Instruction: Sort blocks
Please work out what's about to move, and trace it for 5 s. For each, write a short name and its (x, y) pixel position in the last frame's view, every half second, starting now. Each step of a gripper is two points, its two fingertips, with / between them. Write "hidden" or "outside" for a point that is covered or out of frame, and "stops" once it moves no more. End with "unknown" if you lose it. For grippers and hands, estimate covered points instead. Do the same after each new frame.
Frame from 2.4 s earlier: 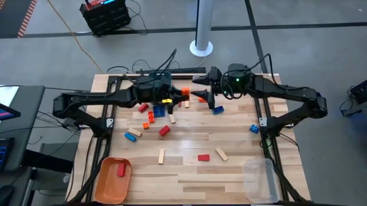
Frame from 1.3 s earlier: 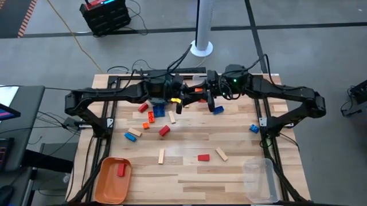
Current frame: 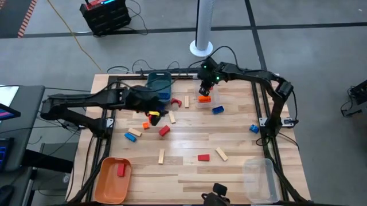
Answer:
red rectangular block: hidden hidden hidden hidden (143, 108) (143, 108) (143, 109) (140, 119) (120, 154) (115, 168) hidden
robot's left gripper: (165, 105)/(168, 111) (149, 110)/(152, 116) (141, 112)/(146, 118) (142, 106)/(147, 111) (140, 108)/(146, 113) (140, 106)/(146, 111) (144, 110)/(147, 112) (138, 123)/(140, 125) (107, 158)/(108, 161) (111, 172)/(113, 176) (116, 171)/(121, 175)
robot's right gripper: (200, 87)/(201, 85) (202, 92)/(202, 88) (202, 84)/(204, 77) (205, 80)/(207, 73) (210, 85)/(213, 78) (206, 90)/(209, 83) (206, 91)/(209, 84) (206, 90)/(209, 83) stops

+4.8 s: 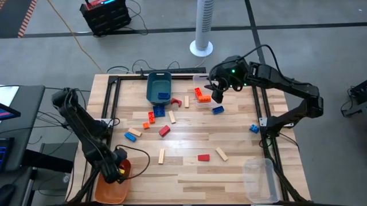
long blue toy brick: (130, 137) (130, 137) (130, 137) (130, 137) hidden hidden hidden hidden (162, 100) (163, 91) hidden
robot's left gripper: (116, 171)/(120, 175) (117, 170)/(123, 176) (125, 134)/(127, 141) (132, 133)/(131, 140) (132, 135)/(130, 142) (131, 138)/(130, 141) (143, 130)/(144, 133) (164, 113)/(165, 116) (160, 94)/(162, 96) (162, 90)/(164, 92) (161, 91)/(164, 95)
robot's right gripper: (204, 87)/(207, 81) (204, 88)/(206, 82) (203, 87)/(205, 81) (201, 90)/(204, 83) (201, 89)/(204, 83) (201, 89)/(204, 83) (209, 91)/(211, 84) (210, 95)/(212, 89) (203, 100)/(204, 94) (204, 108)/(206, 101) (204, 109)/(206, 103)

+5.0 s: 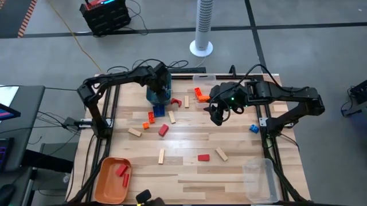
red rectangular block: (163, 130) (163, 130) (163, 130) (163, 130) hidden hidden hidden (126, 156) hidden hidden hidden
robot's left gripper: (161, 91)/(164, 95) (155, 99)/(158, 104) (161, 125)/(166, 128) (162, 126)/(169, 131) (159, 127)/(167, 133) (161, 134)/(164, 137) (144, 145)/(146, 148) (112, 169)/(114, 173) (116, 170)/(119, 173) (116, 171)/(121, 175) (123, 169)/(127, 175)
robot's right gripper: (204, 109)/(206, 103) (204, 109)/(206, 102) (199, 105)/(201, 99) (201, 107)/(203, 101) (201, 108)/(203, 102) (201, 108)/(203, 103) (213, 99)/(215, 94) (210, 95)/(212, 89) stops

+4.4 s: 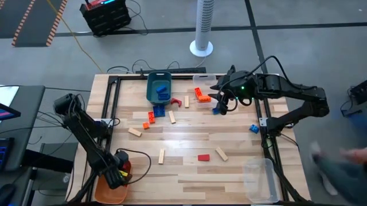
plain wooden block: (135, 132) hidden hidden hidden hidden hidden hidden (178, 105) (184, 99) (189, 93) hidden
robot's left gripper: (117, 172)/(121, 175) (119, 171)/(125, 177) (131, 138)/(133, 145) (133, 129)/(133, 135) (132, 129)/(130, 135) (136, 135)/(135, 139) (154, 125)/(155, 128) (180, 105)/(181, 108) (192, 98)/(192, 102) (195, 98)/(195, 102) (190, 100)/(191, 105)
robot's right gripper: (208, 95)/(210, 90) (208, 95)/(210, 89) (204, 95)/(206, 89) (201, 100)/(202, 94) (200, 100)/(202, 94) (200, 100)/(202, 94) (202, 99)/(205, 94) (193, 101)/(195, 91) (186, 100)/(187, 90) (186, 97)/(186, 91) (194, 95)/(195, 92)

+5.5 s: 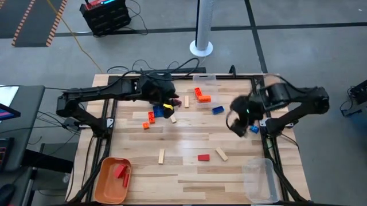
plain wooden block: hidden (255, 167) hidden hidden hidden (252, 183) stops
robot's left gripper: (178, 97)/(180, 103) (172, 88)/(176, 96) (172, 88)/(176, 96) (171, 88)/(175, 96) (168, 88)/(172, 96) (169, 87)/(173, 96) (169, 87)/(173, 96) (167, 89)/(171, 97) (159, 89)/(163, 98) (154, 86)/(159, 95) (153, 90)/(157, 99)
robot's right gripper: (234, 131)/(235, 129) (246, 166)/(248, 165) (253, 178)/(256, 177) (248, 179)/(250, 178) (246, 182)/(254, 178) (258, 150)/(265, 145) (238, 132)/(243, 127) (242, 128)/(245, 121) (249, 130)/(252, 123) (251, 128)/(255, 121) (252, 129)/(256, 123)

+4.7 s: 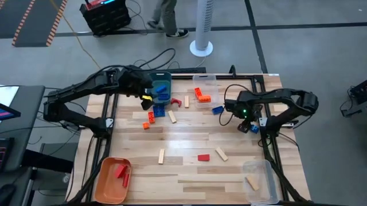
small blue toy brick: (254, 129) (254, 129) (254, 130) (254, 132) (242, 126) (214, 102) (195, 84) (188, 79) (185, 79) (174, 74) (158, 81)
robot's left gripper: (154, 88)/(158, 96) (153, 90)/(156, 99) (149, 88)/(153, 97) (146, 87)/(150, 95) (152, 86)/(156, 95) (174, 92)/(177, 102) (179, 80)/(184, 90) (181, 71)/(187, 83) (184, 74)/(187, 81) (177, 73)/(179, 76) (156, 85)/(158, 86)
robot's right gripper: (252, 128)/(256, 122) (252, 131)/(255, 125) (253, 134)/(256, 127) (255, 135)/(257, 130) (241, 131)/(242, 129) (200, 105)/(201, 104) (196, 85)/(196, 85) (189, 79)/(188, 79) (185, 80)/(184, 79) (187, 79)/(186, 78) (189, 93)/(191, 90)

